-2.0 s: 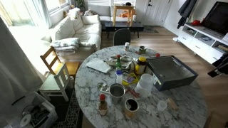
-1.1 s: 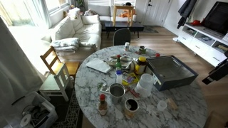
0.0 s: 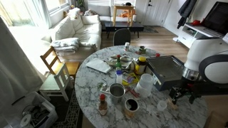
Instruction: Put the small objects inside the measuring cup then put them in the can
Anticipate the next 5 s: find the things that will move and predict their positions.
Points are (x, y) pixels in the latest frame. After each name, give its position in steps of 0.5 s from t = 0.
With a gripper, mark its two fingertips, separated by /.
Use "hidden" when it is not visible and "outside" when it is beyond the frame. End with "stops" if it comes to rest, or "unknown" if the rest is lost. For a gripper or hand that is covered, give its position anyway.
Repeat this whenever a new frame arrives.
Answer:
gripper: (190, 102)/(174, 103) (191, 108)/(175, 108) (192, 120)/(178, 120) (187, 120)/(175, 119) (180, 117)/(176, 117) (179, 117)/(177, 117) (179, 114)/(177, 114) (179, 107)/(177, 107) (176, 103)/(174, 103) (172, 105)/(171, 104) (168, 104)/(166, 104)

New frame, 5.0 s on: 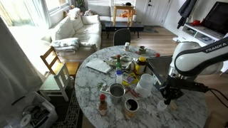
gripper: (168, 104)/(166, 104) (167, 104)/(162, 104) (169, 106)/(157, 105) (169, 108)/(155, 107) (170, 113)/(155, 113) (167, 116)/(155, 116) (164, 116)/(154, 117) (158, 116)/(156, 116) (158, 116)/(156, 116) (159, 116)/(156, 116) (164, 113)/(161, 113)

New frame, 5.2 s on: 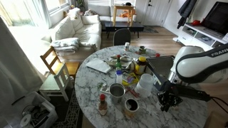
gripper: (165, 111)/(162, 110) (168, 105)/(165, 104) (168, 105)/(165, 104) (166, 106)/(163, 105) (165, 104)/(161, 103) (167, 104)/(157, 99) (173, 108)/(158, 99) (173, 108)/(160, 98) (170, 107)/(162, 101) (171, 107)/(163, 100) (172, 108)/(163, 100)

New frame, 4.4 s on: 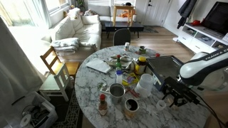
small translucent measuring cup: (161, 105) (161, 105) (161, 105) (161, 105) (162, 106) (161, 108) (155, 107) (143, 99) (135, 99) (134, 99) (133, 97)
gripper: (170, 107)/(163, 100) (173, 108)/(163, 99) (169, 107)/(165, 102) (173, 110)/(163, 100) (169, 108)/(166, 105) (168, 108)/(165, 106) (160, 104)/(157, 102) (147, 93)/(144, 92) (137, 93)/(134, 92) (137, 93)/(134, 92) (134, 90)/(131, 90)

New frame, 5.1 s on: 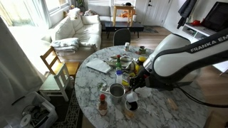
small translucent measuring cup: (132, 97) (126, 98) (125, 99) (126, 98) (127, 98) (128, 99) (129, 100) (130, 102) (129, 101) stops
gripper: (132, 90)/(130, 90) (124, 91)/(122, 91) (124, 91)/(122, 91) (125, 90)/(123, 90) (126, 91)/(124, 91) (126, 91)/(125, 92) (125, 92)/(125, 93) (127, 94)/(127, 95) (126, 94)/(127, 96) (127, 93)/(128, 95) (128, 92)/(129, 94)

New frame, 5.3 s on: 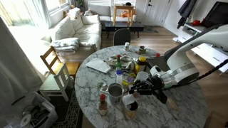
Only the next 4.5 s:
small translucent measuring cup: (129, 99) (129, 98) (129, 97) (130, 97) (131, 96) (135, 97) (142, 101) (150, 107) (158, 110) (164, 111)
gripper: (128, 92)/(129, 94) (129, 91)/(130, 93) (130, 90)/(132, 92) (131, 89)/(132, 91) (130, 89)/(131, 90) (131, 87)/(131, 88) (140, 93)/(139, 95) (144, 97)/(143, 98) (153, 101)/(151, 102) (160, 102)/(158, 103)

